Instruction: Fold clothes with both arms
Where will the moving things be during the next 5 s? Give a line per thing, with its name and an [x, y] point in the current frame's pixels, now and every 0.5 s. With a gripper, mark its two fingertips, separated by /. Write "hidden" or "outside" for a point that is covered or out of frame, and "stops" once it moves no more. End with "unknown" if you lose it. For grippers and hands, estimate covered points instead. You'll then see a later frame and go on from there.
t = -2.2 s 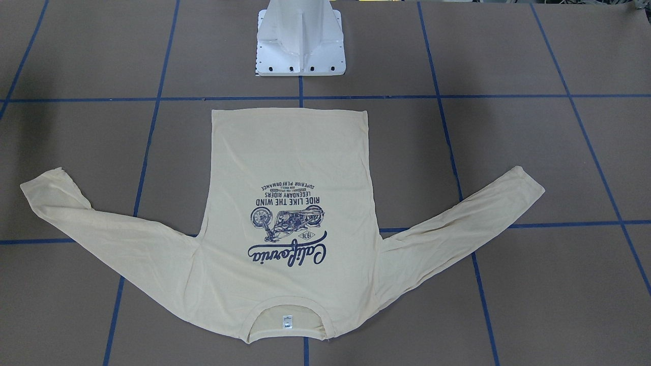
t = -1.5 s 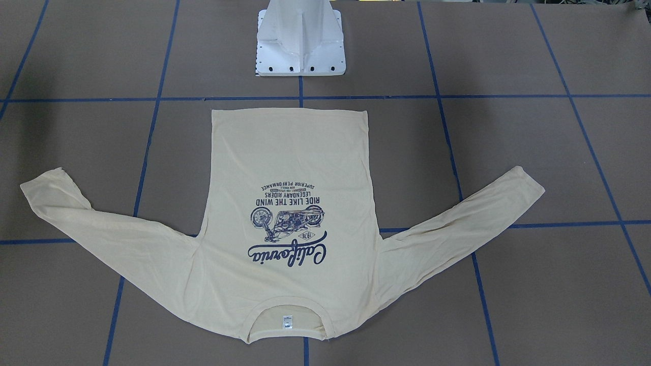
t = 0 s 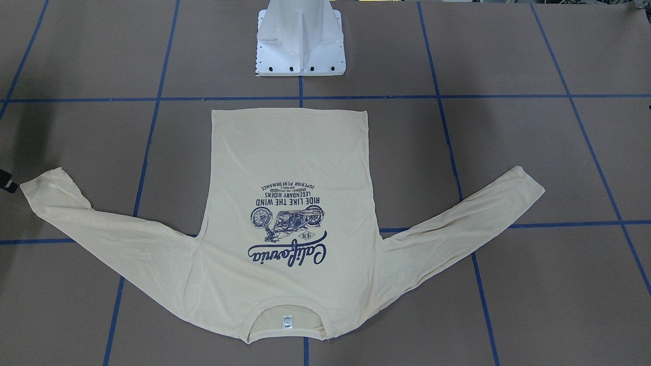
cream long-sleeve shirt: [286, 231] [286, 231] [286, 231] [286, 231] [286, 231] [288, 231] [296, 232] [307, 231] [312, 230] stops
robot's left gripper: outside outside outside outside outside outside/[650, 111] outside/[648, 108] outside/[648, 108] outside/[648, 108] outside/[642, 118] [637, 167]/[601, 158]
robot's right gripper: [15, 189]/outside [28, 190]/outside [35, 190]/[6, 184] [37, 189]/[15, 185] [29, 187]/[27, 187] [45, 187]/[45, 187] [154, 201]/[154, 200] [302, 214]/[302, 214] [375, 208]/[375, 208] [390, 211]/[388, 211] [413, 213]/[379, 209]

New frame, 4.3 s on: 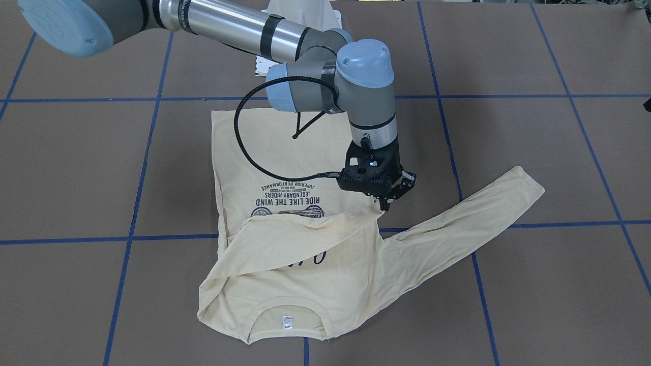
robot's left gripper: outside/[647, 110] outside/[620, 142] [614, 183]/[581, 177] [568, 187]/[545, 184] [556, 195]/[537, 192] [554, 196]/[537, 193] [550, 191]/[534, 189] [547, 190]/[531, 188] [548, 190]/[532, 188] [546, 190]/[533, 189] [539, 190]/[539, 190]
robot's right gripper: [386, 208]/[385, 208] [405, 214]/[384, 212] [389, 211]/[348, 203] [292, 210]/[256, 201] [254, 210]/[220, 200] [247, 210]/[213, 199] [242, 210]/[209, 199] stops

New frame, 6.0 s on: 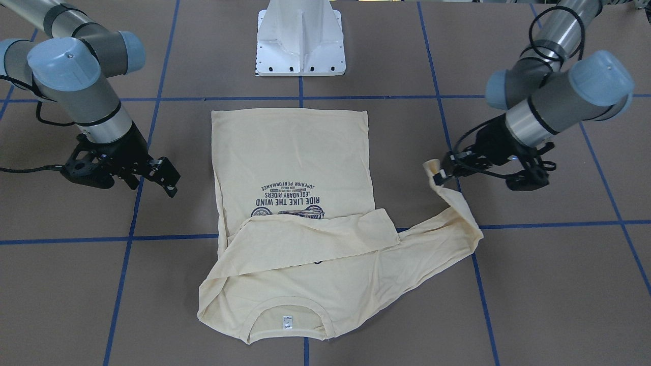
cream long-sleeve shirt: [309, 230] [304, 229] [299, 229] stops
robot's left gripper: [435, 183]/[435, 183] [309, 198]/[308, 198] [237, 192]/[237, 192] [216, 191]/[215, 191] [221, 202]/[205, 205] [259, 183]/[227, 185] [332, 151]/[302, 146] [350, 148]/[320, 143] stops
robot's right gripper: [174, 194]/[139, 188] [116, 196]/[78, 190] [101, 196]/[63, 190] [97, 196]/[59, 190] [99, 196]/[61, 189] [142, 174]/[109, 166] [206, 140]/[180, 129] [226, 125]/[205, 114] [226, 122]/[206, 110] [225, 120]/[206, 109] [219, 115]/[213, 111]

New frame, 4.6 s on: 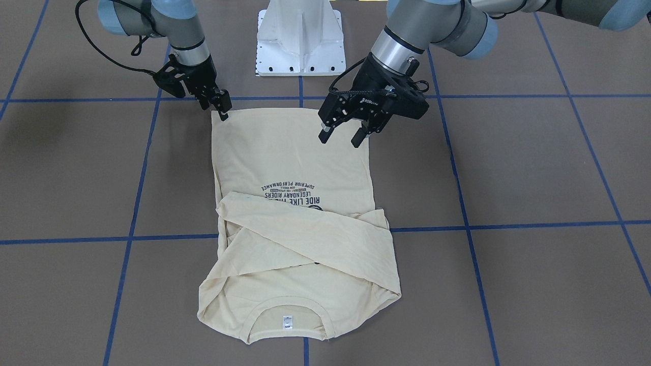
cream long-sleeve shirt: [296, 229] [295, 228] [294, 227] [293, 224] [291, 221] [290, 220] [290, 220] [290, 219] [289, 219] [288, 212] [287, 196]
robot's left gripper: [352, 147]/[322, 142] [353, 147]/[323, 143] [356, 129]/[327, 126] [374, 106]/[350, 109] [372, 99]/[354, 103] [367, 99]/[349, 103] [362, 104]/[346, 107] [361, 106]/[348, 109] [353, 109]/[353, 109] [351, 96]/[351, 96] [356, 69]/[356, 69]
robot's right gripper: [225, 119]/[207, 109] [216, 113]/[214, 112] [211, 103]/[211, 103] [208, 94]/[208, 94] [207, 95]/[207, 94] [206, 95]/[206, 95] [206, 95]/[206, 95] [205, 95]/[205, 95] [205, 95]/[205, 95] [207, 91]/[207, 91] [208, 73]/[207, 73]

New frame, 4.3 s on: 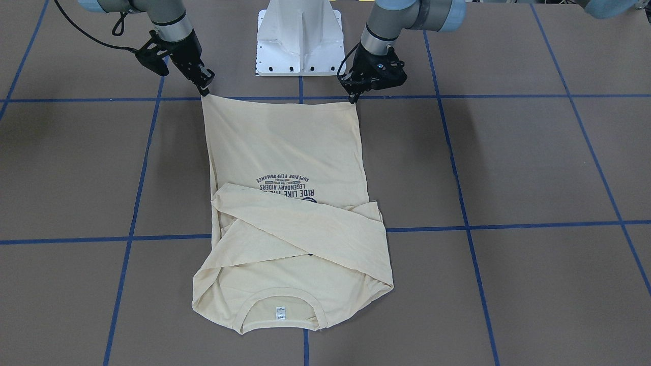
cream long-sleeve shirt: [289, 219] [288, 202] [287, 186] [286, 178] [288, 196] [289, 214] [290, 220] stops
robot's left gripper: [351, 103]/[351, 103] [354, 79]/[354, 79] [354, 58]/[354, 58] [349, 54]/[349, 54] [360, 130]/[360, 130] [385, 183]/[385, 183] [381, 227]/[381, 227] [384, 249]/[384, 249] [385, 253]/[385, 254] [396, 254]/[384, 261] [407, 237]/[392, 242]
robot's right gripper: [206, 94]/[206, 94] [207, 80]/[207, 80] [207, 65]/[207, 65] [203, 65]/[203, 65] [205, 138]/[205, 138] [190, 199]/[190, 198] [194, 246]/[193, 246] [196, 263]/[196, 263] [199, 268]/[198, 267] [209, 283]/[187, 265] [196, 247]/[177, 228]

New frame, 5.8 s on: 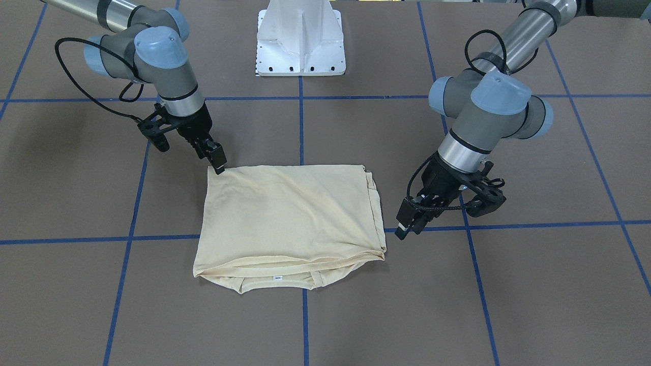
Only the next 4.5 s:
cream long-sleeve shirt: [291, 225] [291, 225] [288, 221] [284, 217] [272, 195] [256, 163] [247, 145] stops
robot's left gripper: [414, 233]/[399, 238] [420, 233]/[405, 238] [426, 234]/[412, 240] [428, 235]/[413, 239] [413, 219]/[398, 222] [392, 180]/[375, 182] [360, 149]/[342, 152] [348, 144]/[331, 147] [341, 145]/[327, 147] [334, 147]/[332, 147]
robot's right gripper: [220, 173]/[204, 159] [221, 172]/[207, 160] [216, 177]/[208, 169] [214, 166]/[213, 166] [216, 105]/[215, 105] [227, 61]/[225, 59] [222, 87]/[203, 74] [205, 126]/[183, 109] [199, 135]/[177, 118] [196, 137]/[175, 119]

